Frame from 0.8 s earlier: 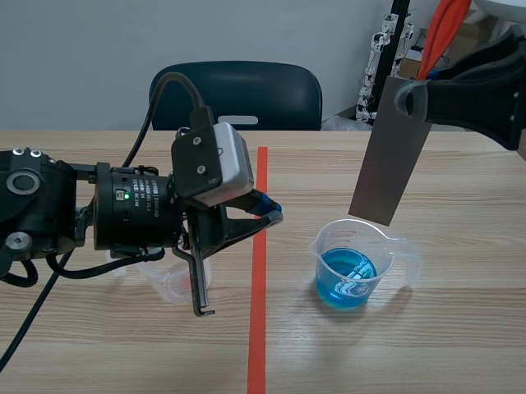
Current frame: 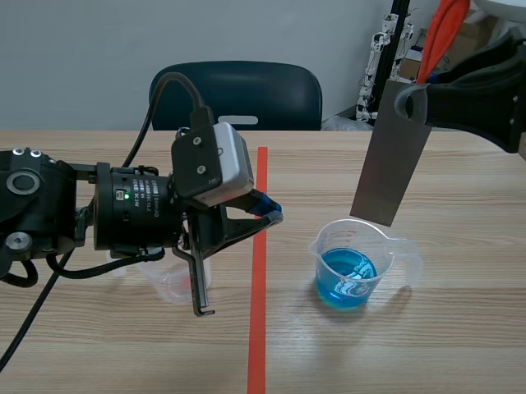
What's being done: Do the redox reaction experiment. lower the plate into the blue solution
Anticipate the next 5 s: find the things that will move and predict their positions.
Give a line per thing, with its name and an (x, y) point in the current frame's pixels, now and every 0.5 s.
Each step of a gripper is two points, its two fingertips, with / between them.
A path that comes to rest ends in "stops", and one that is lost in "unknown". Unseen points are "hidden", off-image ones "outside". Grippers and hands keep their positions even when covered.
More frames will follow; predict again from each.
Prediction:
metal plate with red loop: (392, 151) (383, 167) (374, 183) (364, 207) (355, 234) (353, 247) stops
robot's left gripper: (275, 210)/(275, 210) (260, 214)/(260, 214) (149, 248)/(149, 248) (118, 385)/(118, 385) outside (85, 343)/(109, 387) (74, 319)/outside (83, 314)/outside stops
robot's right gripper: (410, 97)/(410, 96) (406, 113)/(407, 112) (391, 130)/(391, 129) (376, 170)/(376, 169) (366, 191)/(366, 191) (362, 216)/(362, 215) stops

